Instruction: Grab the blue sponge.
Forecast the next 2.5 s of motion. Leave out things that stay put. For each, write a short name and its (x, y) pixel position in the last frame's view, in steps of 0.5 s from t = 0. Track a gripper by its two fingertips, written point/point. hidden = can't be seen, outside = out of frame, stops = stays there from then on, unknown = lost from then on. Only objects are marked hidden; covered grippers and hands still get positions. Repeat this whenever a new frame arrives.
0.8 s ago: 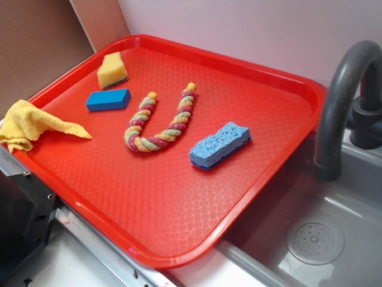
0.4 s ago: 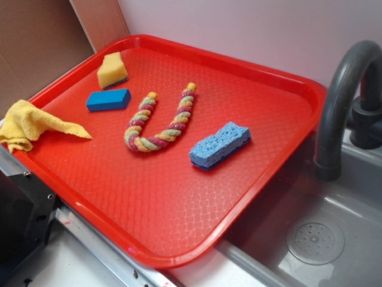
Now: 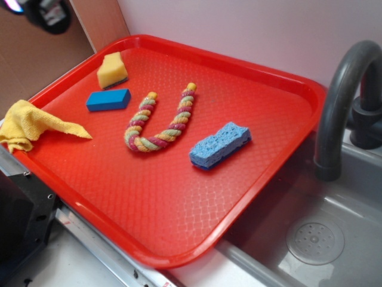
robot's right gripper: (30, 12)/(60, 25) (120, 46)/(156, 57) (169, 95)/(209, 108) (192, 128)/(230, 147) (199, 149)/(236, 170) (208, 148)/(236, 165)

